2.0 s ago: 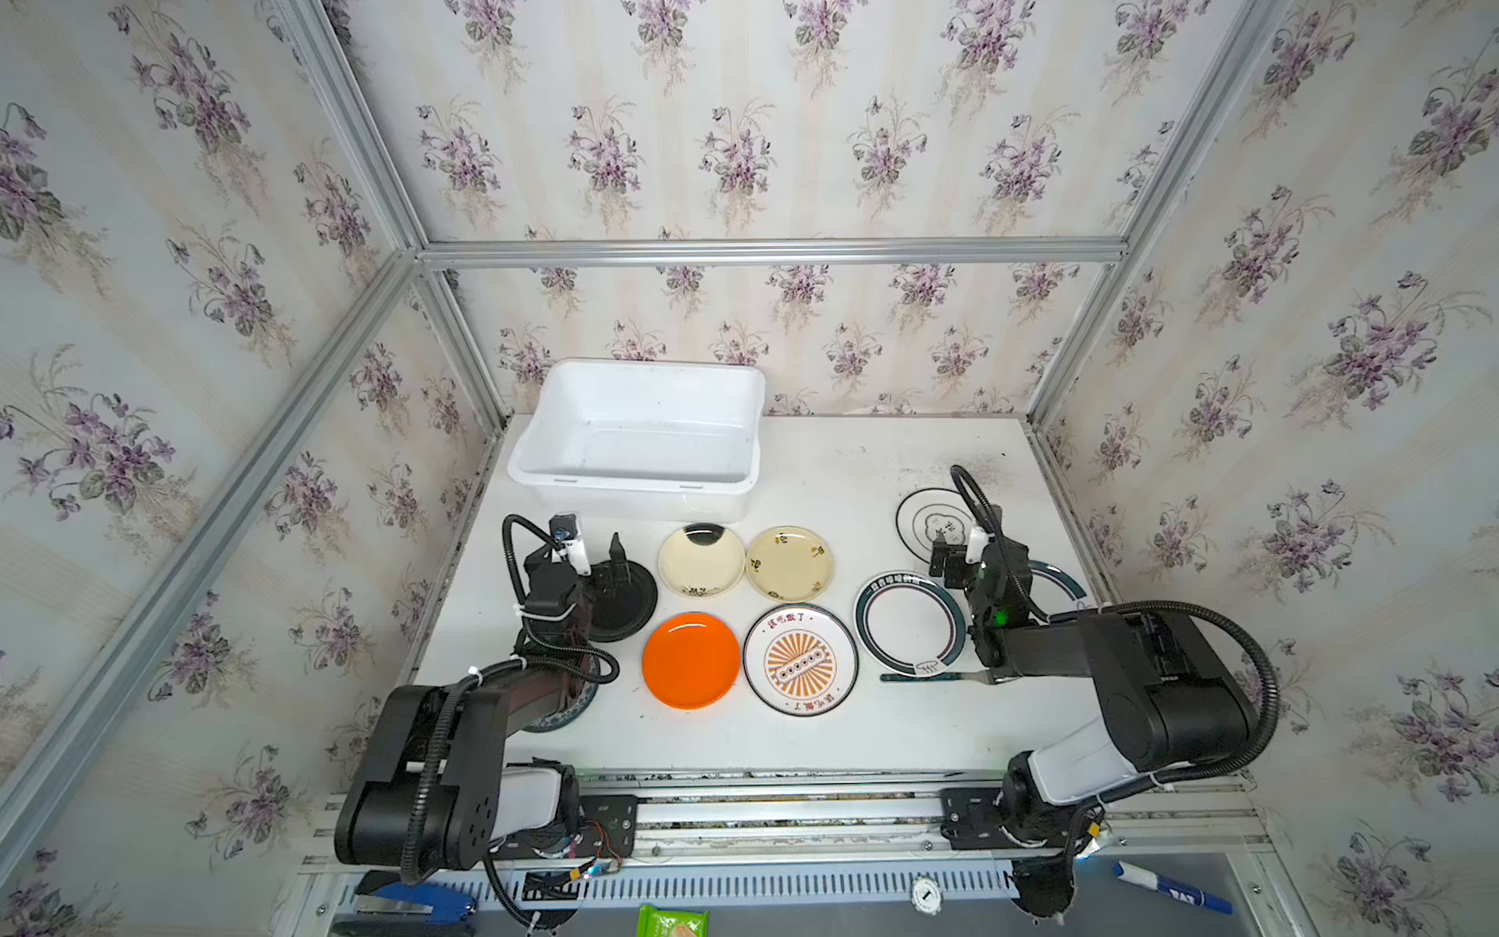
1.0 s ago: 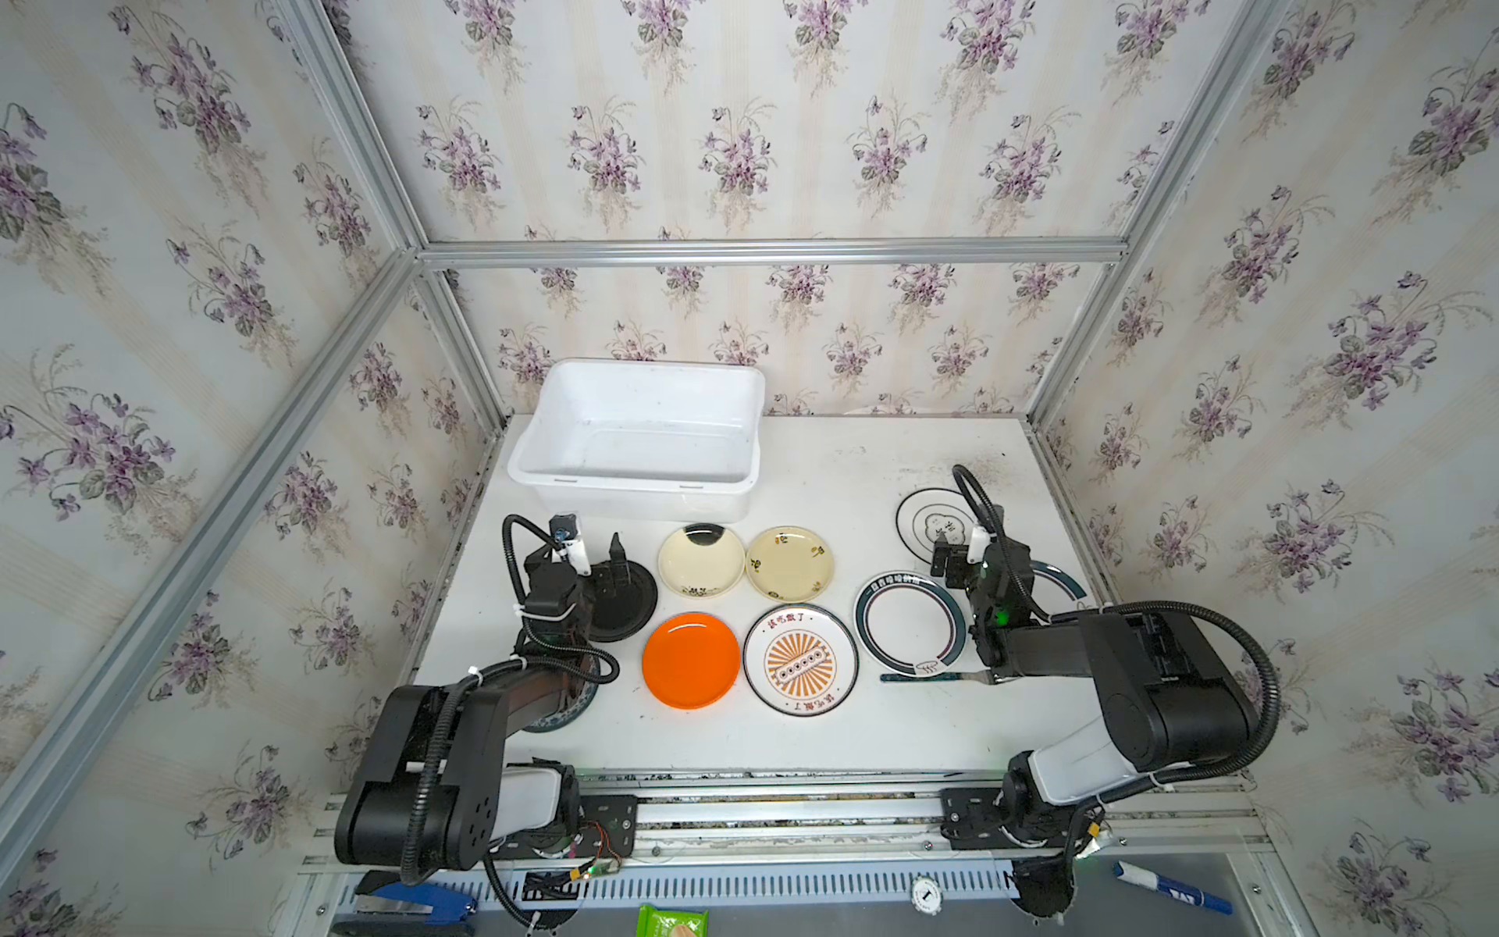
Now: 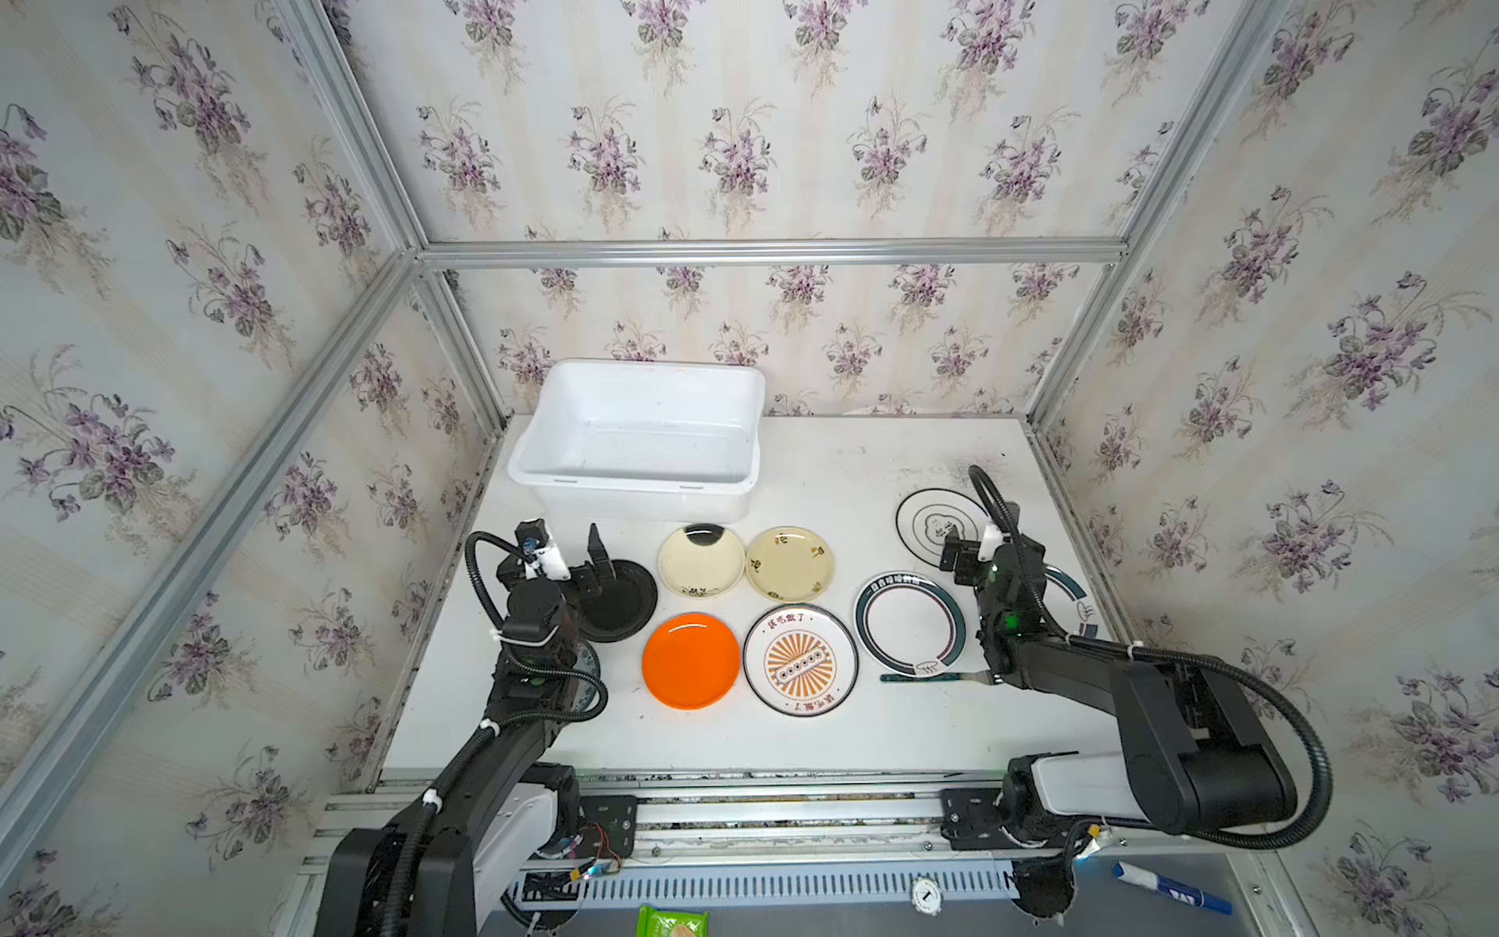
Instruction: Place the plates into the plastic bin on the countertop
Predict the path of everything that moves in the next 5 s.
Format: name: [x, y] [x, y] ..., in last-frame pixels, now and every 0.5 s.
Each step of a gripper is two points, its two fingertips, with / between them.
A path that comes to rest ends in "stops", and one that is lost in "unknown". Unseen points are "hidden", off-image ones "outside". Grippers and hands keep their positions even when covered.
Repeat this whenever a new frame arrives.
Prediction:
white plate with thin black rings: [944, 527] [944, 527] [944, 527] [944, 527] [943, 527] [942, 527] [941, 526] [934, 518] [933, 519] [900, 504] [843, 511]
robot's left gripper: [530, 540]/[594, 527] [555, 551]/[619, 536] [643, 574]/[705, 580] [654, 579]/[713, 590] [675, 581]/[729, 599] [680, 579]/[734, 600] [680, 579]/[734, 600] [678, 578]/[733, 599] [683, 580]/[737, 602] [694, 581]/[745, 605] [699, 581]/[749, 606]
robot's right gripper: [954, 527]/[1016, 534] [964, 501]/[1026, 516] [970, 532]/[1015, 563] [968, 510]/[1009, 537] [967, 523]/[1002, 544] [969, 526]/[994, 544] [977, 532]/[989, 543] [980, 532]/[984, 535] [976, 532]/[979, 535] [949, 506]/[952, 509] [888, 515]/[891, 517]

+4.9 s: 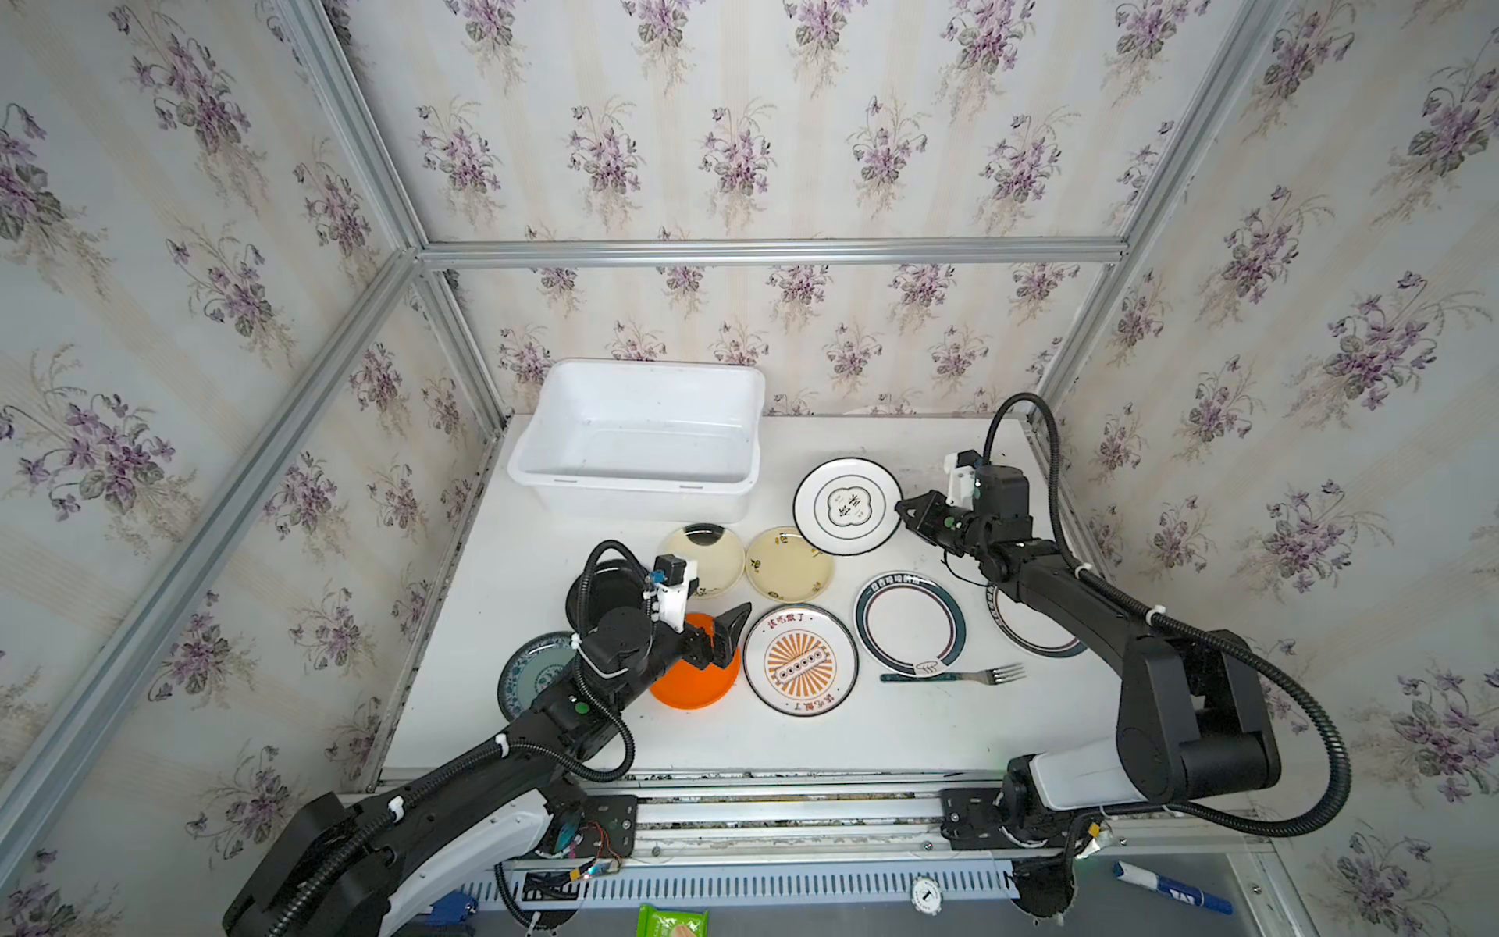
white plate with thin black rings: [848, 506] [822, 533] [804, 541] [792, 541] [788, 539] [796, 542] [799, 507] [732, 420] [703, 412] [707, 422] [709, 446]
robot's left gripper: [700, 582]/[749, 606] [703, 582]/[751, 606] [738, 586]/[767, 603] [725, 572]/[756, 581] [740, 559]/[756, 560] [760, 546]/[763, 546] [761, 516]/[764, 517] [694, 428]/[698, 427] [673, 414]/[677, 413] [675, 427]/[678, 426] [687, 445]/[692, 444]
robot's right gripper: [897, 506]/[900, 508] [872, 534]/[875, 535] [856, 535]/[858, 536] [843, 535]/[844, 535] [839, 534]/[840, 535] [839, 537]/[844, 538] [842, 537]/[865, 536] [871, 565]/[909, 558] [889, 587]/[933, 582] [896, 595]/[941, 596] [897, 597]/[945, 601]

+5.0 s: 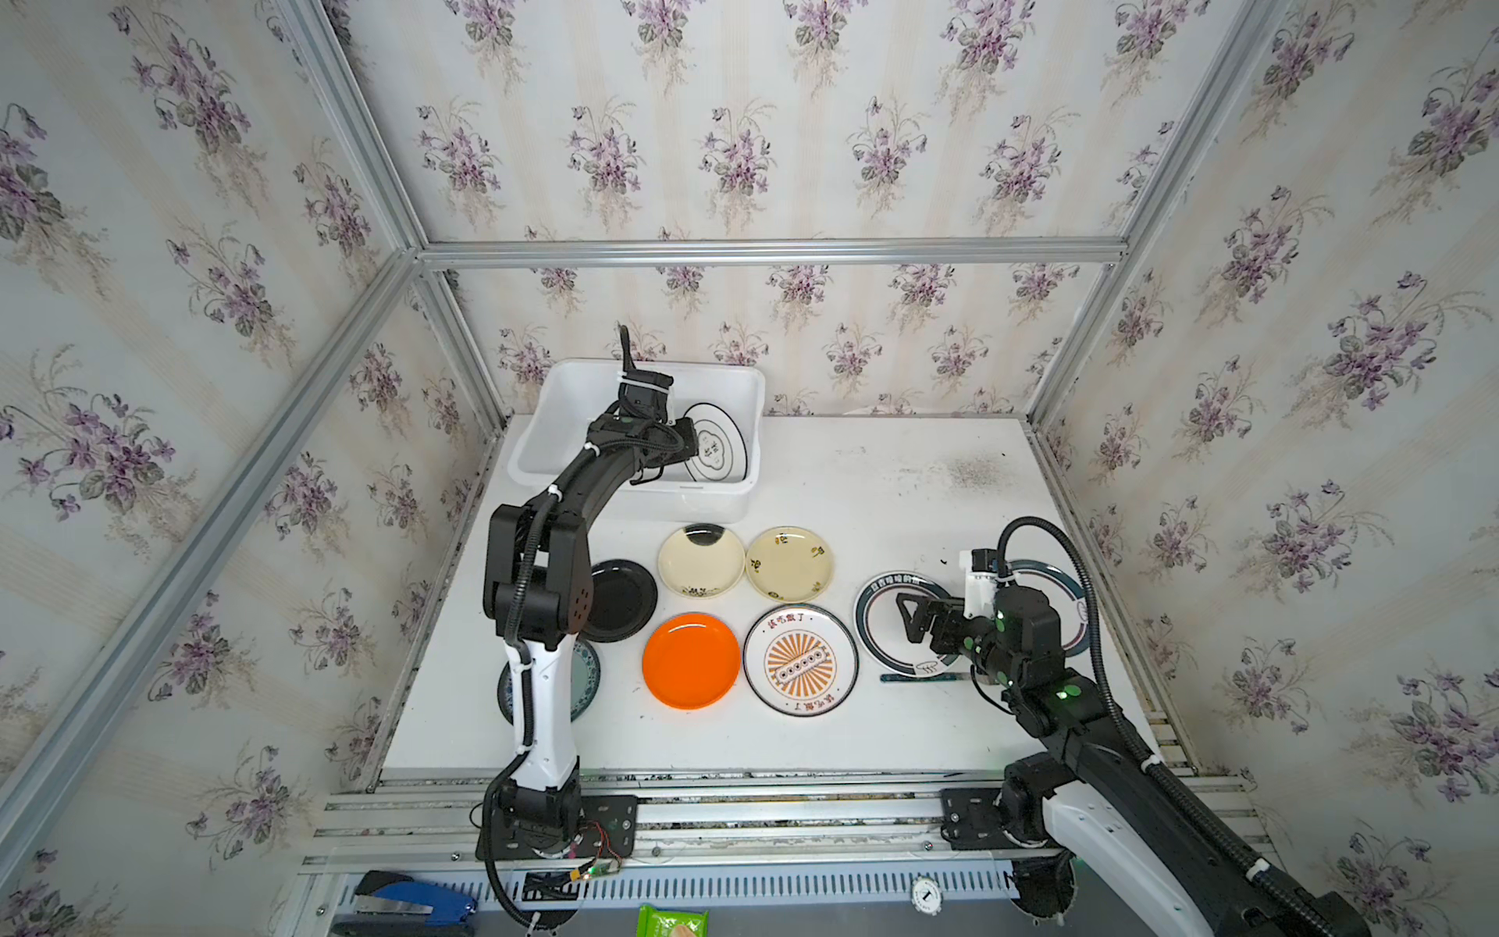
white plate with thin black rings: [710, 445] [705, 457] [700, 471] stops
robot's left gripper: [686, 444]/[691, 444] [688, 447]/[698, 444] [673, 447]/[715, 437] [665, 437]/[713, 426] [668, 438]/[721, 430] [662, 512]/[718, 511] [672, 562]/[724, 574] [682, 569]/[731, 592] [681, 568]/[731, 591] [677, 567]/[728, 587] [667, 566]/[719, 584]
robot's right gripper: [897, 597]/[945, 600] [901, 597]/[951, 603] [911, 594]/[963, 603] [927, 584]/[985, 597] [968, 587]/[1035, 606] [1020, 616]/[1077, 660] [1028, 631]/[1075, 677] [1019, 636]/[1054, 680] [1022, 626]/[1057, 669] [1012, 594]/[1046, 630] [1004, 579]/[1032, 612]

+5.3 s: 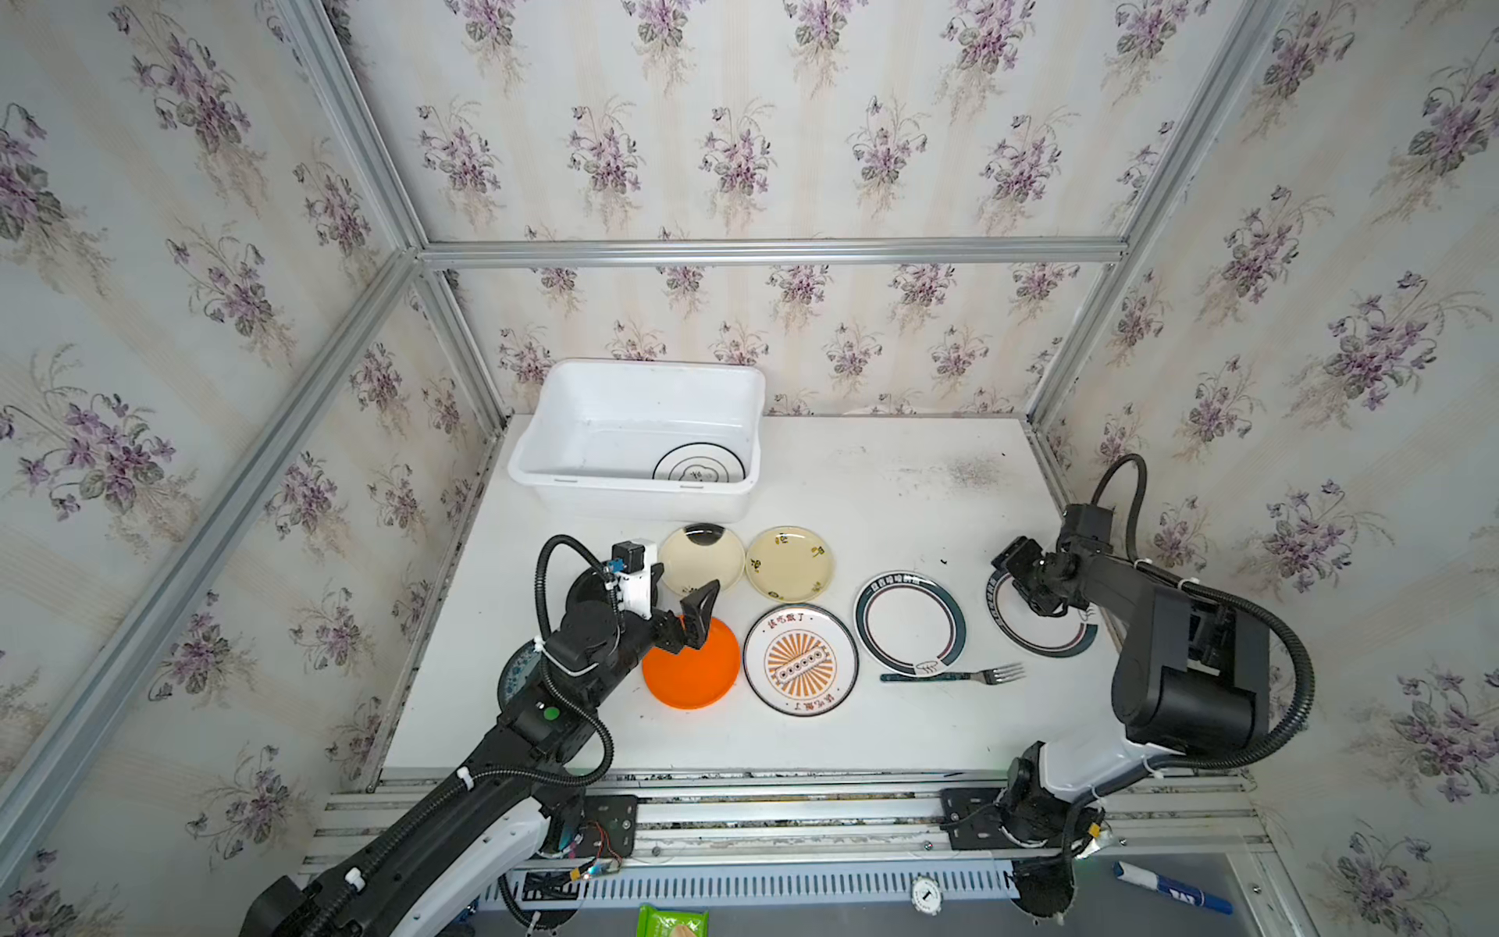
white plate with dark green rim: [1040, 609] [1033, 588] [1015, 572] [998, 557] [990, 550] [989, 550] [989, 550] [987, 547] [986, 543] [976, 541] [963, 541]
robot's right gripper: [993, 561]/[1020, 591] [970, 540]/[998, 567] [955, 521]/[981, 546] [938, 498]/[963, 522] [953, 497]/[979, 523] [987, 541]/[1015, 573] [995, 587]/[1017, 623] [998, 574]/[1008, 601] [1000, 582]/[1004, 594] [1003, 573]/[1005, 577] [995, 570]/[997, 574]

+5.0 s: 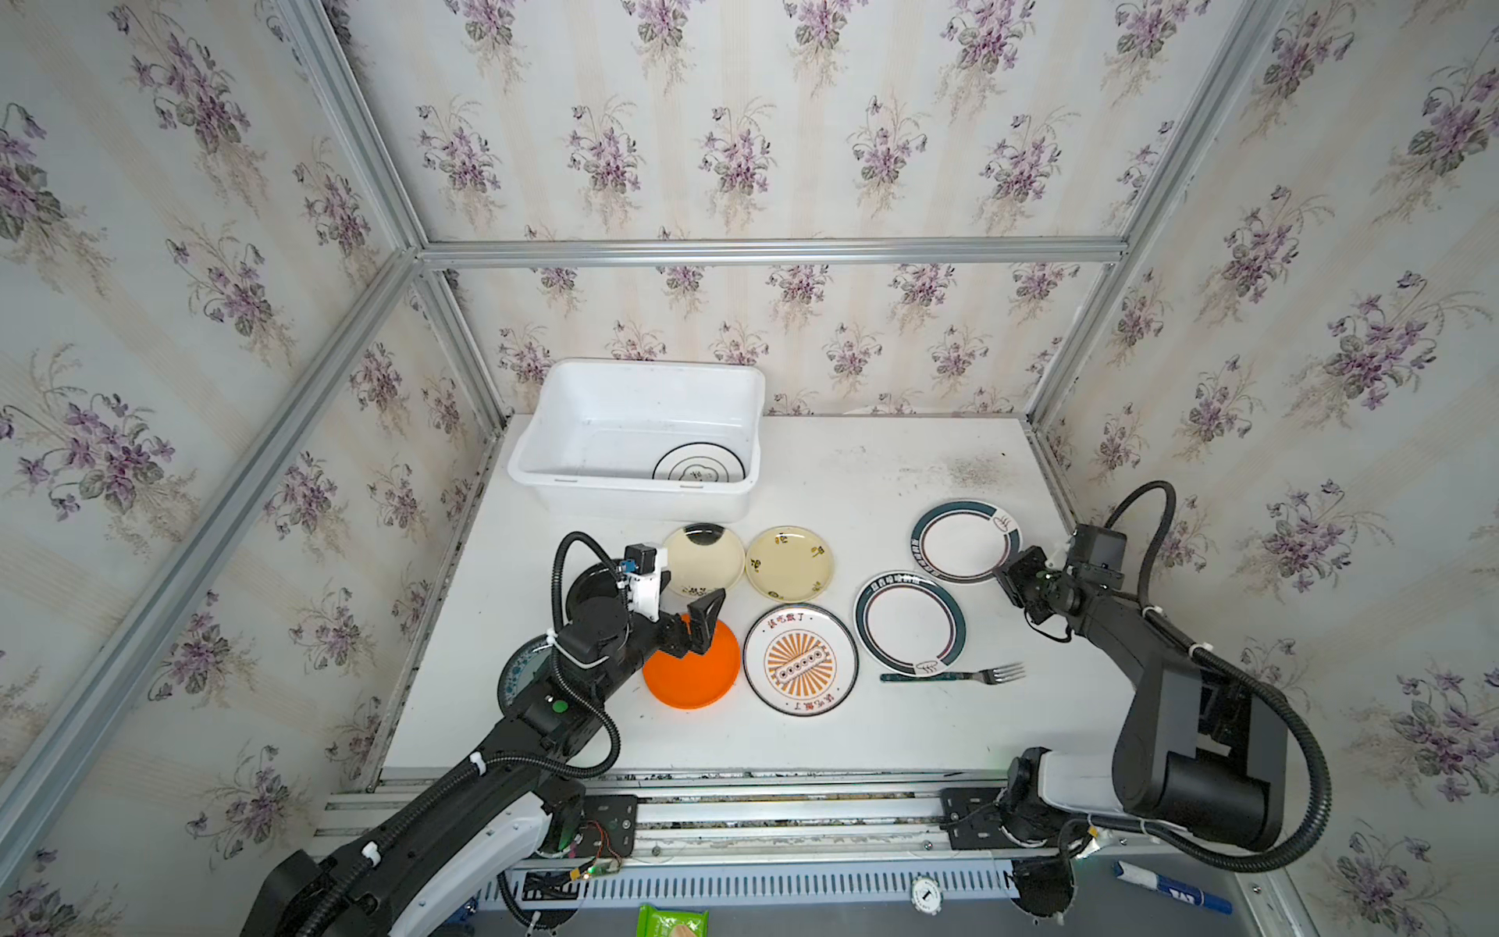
white plate with dark green rim: [963, 541] [909, 532] [853, 536] [813, 546] [791, 546] [768, 546] [768, 545] [769, 544] [769, 548] [758, 535] [720, 470]
robot's left gripper: [672, 575]/[724, 593] [684, 578]/[733, 598] [689, 580]/[738, 598] [696, 580]/[744, 597] [705, 578]/[751, 595] [713, 575]/[751, 589] [723, 576]/[737, 580] [726, 569]/[729, 570] [726, 572]/[728, 573] [717, 566]/[719, 566] [682, 502]/[685, 502]
robot's right gripper: [995, 570]/[997, 574] [944, 557]/[948, 560] [893, 548]/[896, 550] [854, 565]/[857, 566] [819, 569]/[821, 570] [813, 565]/[815, 566] [809, 567]/[812, 568] [807, 566]/[809, 567] [804, 559]/[818, 564] [820, 556]/[841, 558] [846, 561]/[874, 558]

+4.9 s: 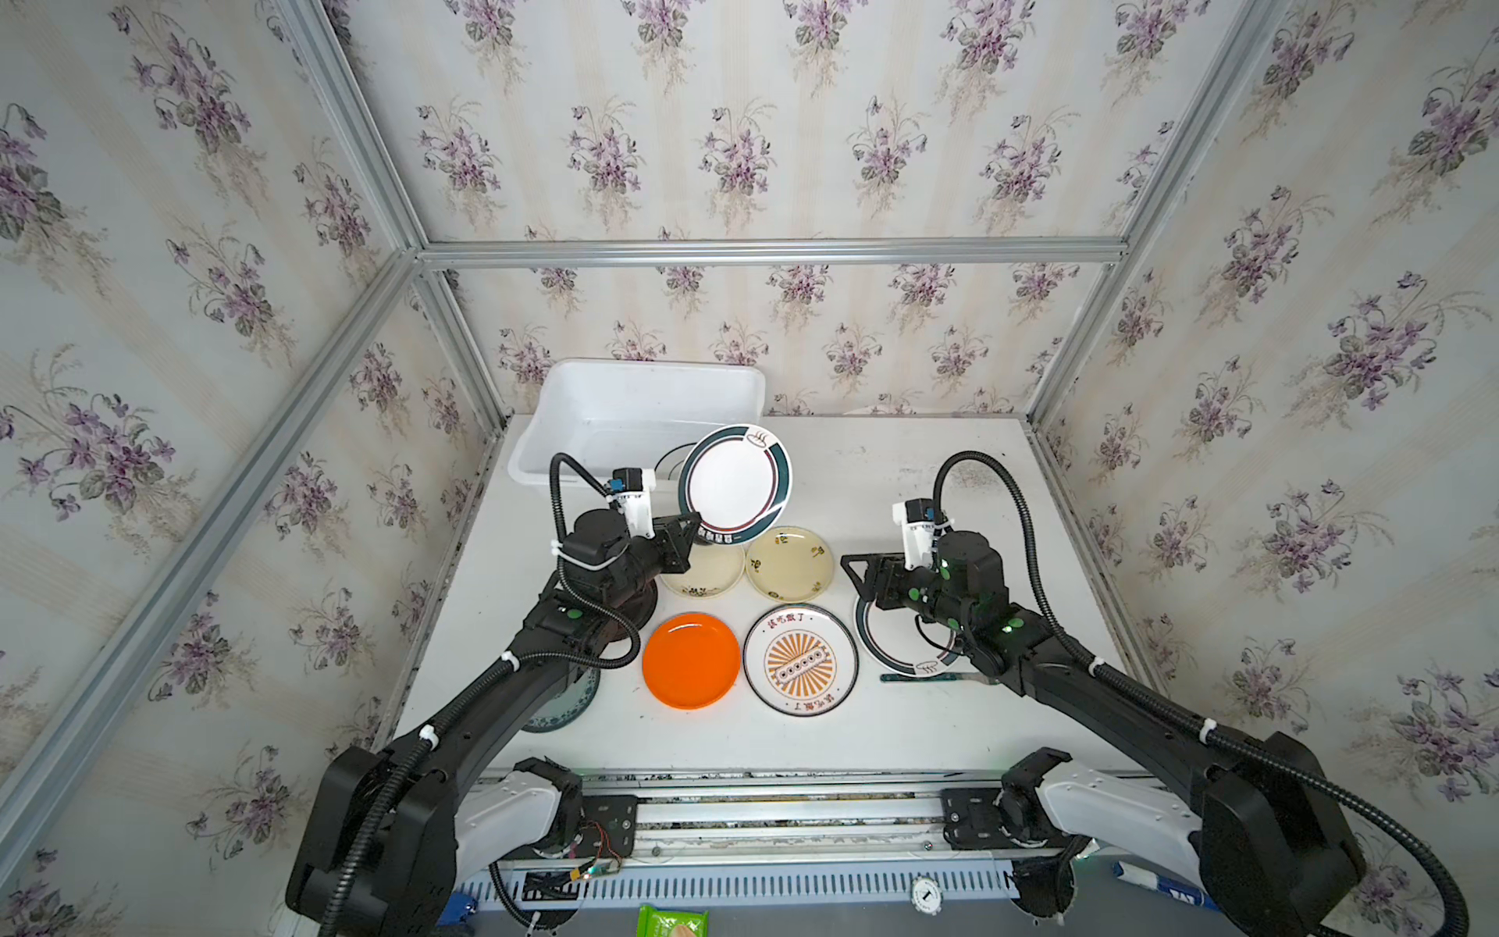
white plate with dark green rim: [735, 485] [690, 429] [672, 400] [683, 422] [694, 443] [698, 458] [698, 469] stops
robot's left gripper: [695, 515]/[698, 515] [643, 447]/[647, 446] [652, 415]/[656, 414] [664, 436]/[667, 435] [674, 448]/[680, 447] [649, 444]/[695, 429] [634, 420]/[686, 407] [618, 470]/[674, 458] [605, 542]/[659, 530] [633, 559]/[677, 547] [669, 554]/[714, 553]
robot's right gripper: [841, 560]/[868, 558] [866, 573]/[898, 569] [886, 577]/[924, 574] [888, 577]/[927, 575] [890, 578]/[931, 576] [893, 577]/[934, 577] [903, 574]/[945, 576] [914, 582]/[955, 585] [926, 604]/[966, 615] [950, 606]/[991, 623] [948, 611]/[985, 628]

